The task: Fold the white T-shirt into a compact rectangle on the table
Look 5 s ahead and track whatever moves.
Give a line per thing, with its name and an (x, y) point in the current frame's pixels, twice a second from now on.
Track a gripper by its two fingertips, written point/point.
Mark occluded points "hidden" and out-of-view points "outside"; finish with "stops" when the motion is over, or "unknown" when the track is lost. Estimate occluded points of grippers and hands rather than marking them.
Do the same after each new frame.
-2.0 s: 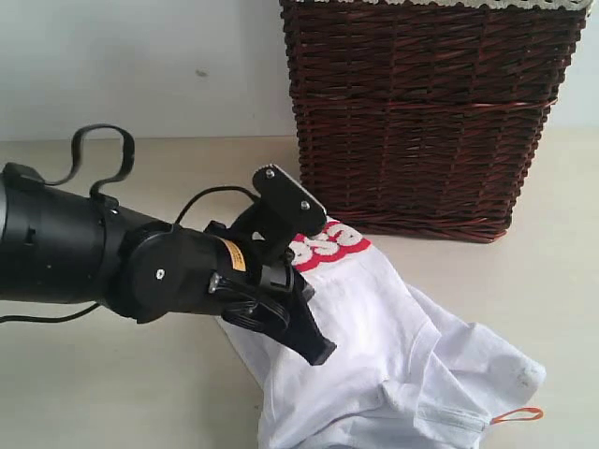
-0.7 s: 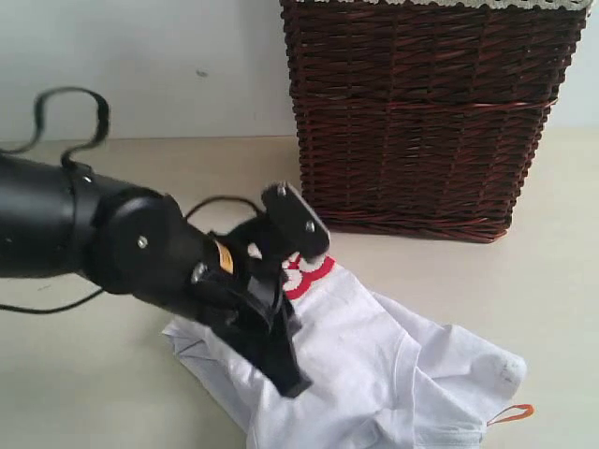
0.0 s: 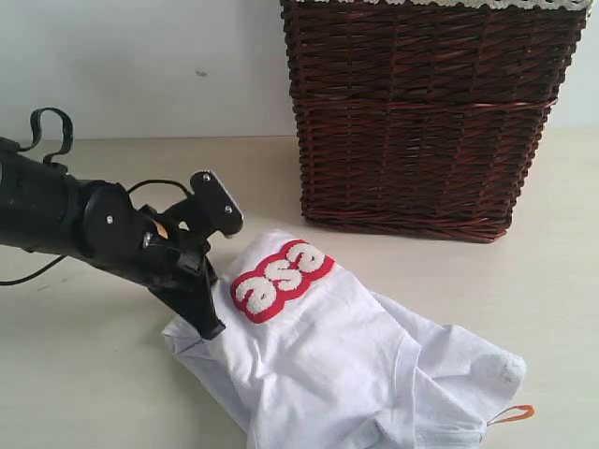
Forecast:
white T-shirt with red lettering: (341, 361) (338, 362) (337, 370) (337, 387) (330, 392) (325, 389) (328, 381) (353, 366) stops
robot's left gripper: (242, 274)/(242, 275) (200, 269)/(201, 269) (270, 312)/(270, 312) (221, 376)/(221, 377) (329, 376)/(329, 376) (385, 430)/(385, 431) (390, 383)/(390, 384) (421, 289)/(421, 289) (264, 56)/(265, 57) outside outside

